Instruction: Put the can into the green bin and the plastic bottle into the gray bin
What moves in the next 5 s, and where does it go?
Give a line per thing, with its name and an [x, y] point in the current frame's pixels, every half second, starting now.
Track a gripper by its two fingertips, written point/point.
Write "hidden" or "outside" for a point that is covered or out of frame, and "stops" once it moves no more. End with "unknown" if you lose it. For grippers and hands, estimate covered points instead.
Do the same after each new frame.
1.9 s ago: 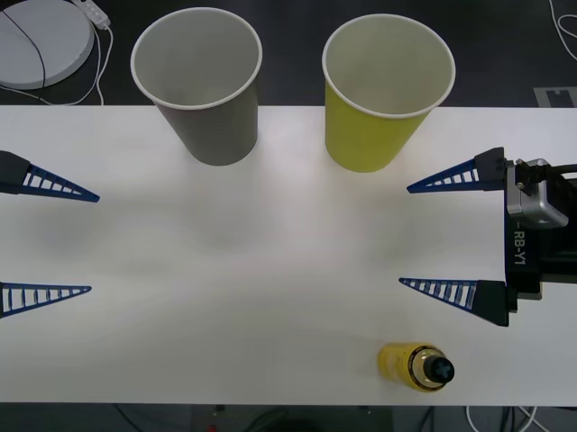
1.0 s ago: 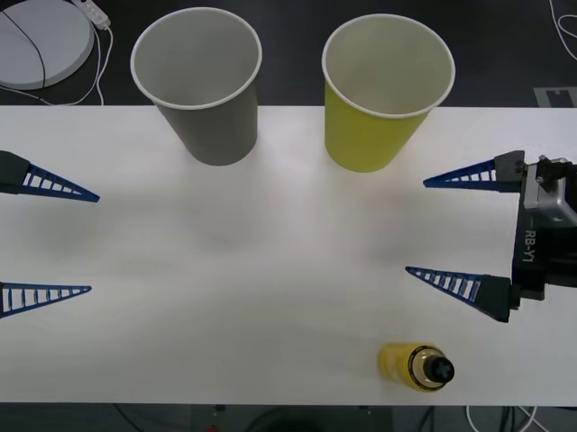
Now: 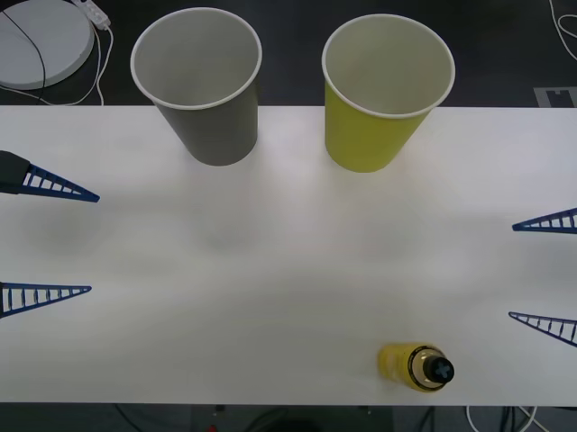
robot's right gripper: [508, 309]/[511, 228] [557, 345]/[551, 262] [554, 379]/[547, 296] [529, 386]/[526, 308] [488, 396]/[487, 321] [456, 402]/[456, 327] [433, 397]/[433, 323] [418, 403]/[415, 328] [412, 400]/[407, 325] [416, 409]/[408, 331] [415, 400]/[410, 346]

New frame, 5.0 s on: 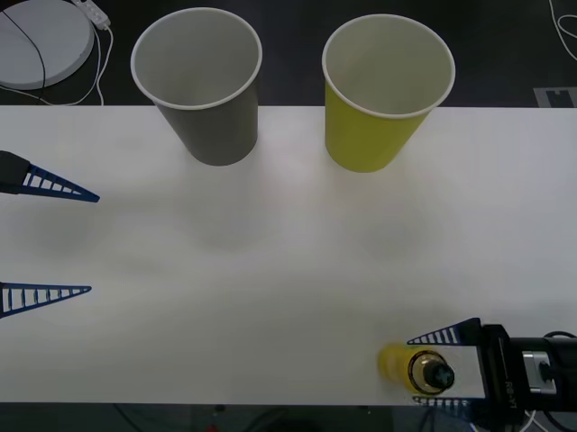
yellow plastic bottle with black cap: [414, 368] [416, 371] [424, 364] [431, 349] [423, 321] [408, 292] [396, 265] [395, 243] [411, 205] [432, 165] [440, 130]
robot's right gripper: [415, 400]/[410, 346] [414, 381]/[412, 367] [420, 377]/[419, 363] [429, 358]/[429, 343] [418, 327]/[421, 313] [398, 295]/[403, 282] [382, 262]/[390, 250] [377, 238]/[386, 226] [396, 197]/[406, 189] [422, 145]/[433, 140] [434, 107]/[445, 104]

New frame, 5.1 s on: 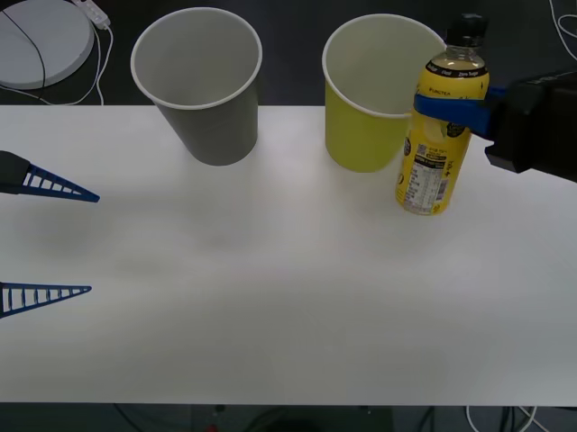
yellow plastic bottle with black cap: [442, 121] [422, 95] [352, 106] [299, 76] [260, 46] [228, 23] [203, 8] [189, 1] [181, 0] [177, 3] [189, 35]
robot's right gripper: [431, 98]/[443, 95] [411, 63]/[424, 60] [330, 86]/[343, 78] [275, 53]/[288, 46] [234, 20]/[248, 15] outside outside outside outside outside outside

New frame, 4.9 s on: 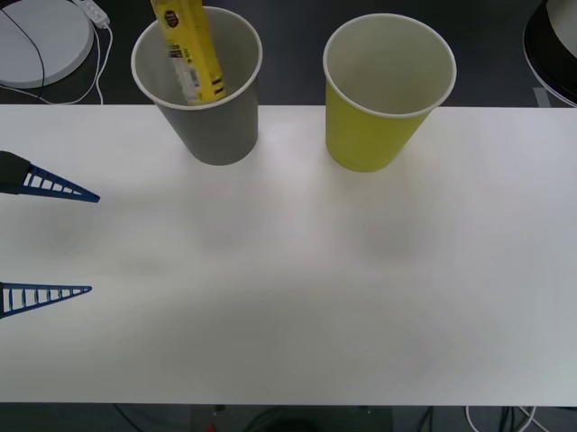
yellow plastic bottle with black cap: [186, 27] [209, 88] [207, 89] [204, 86] stops
robot's right gripper: outside outside outside outside [148, 12]/outside [157, 33]/[242, 15] [155, 46]/[238, 32] [203, 100]/[252, 56] [291, 201]/[300, 121] [339, 247]/[340, 152] [382, 283]/[380, 182]

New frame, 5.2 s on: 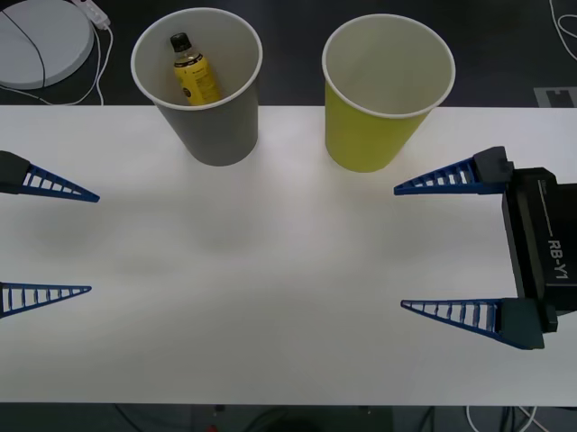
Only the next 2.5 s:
robot's right gripper: [404, 298]/[397, 194] [443, 316]/[428, 209] [465, 330]/[448, 222] [472, 313]/[460, 207] [513, 302]/[493, 201] [517, 301]/[496, 202]

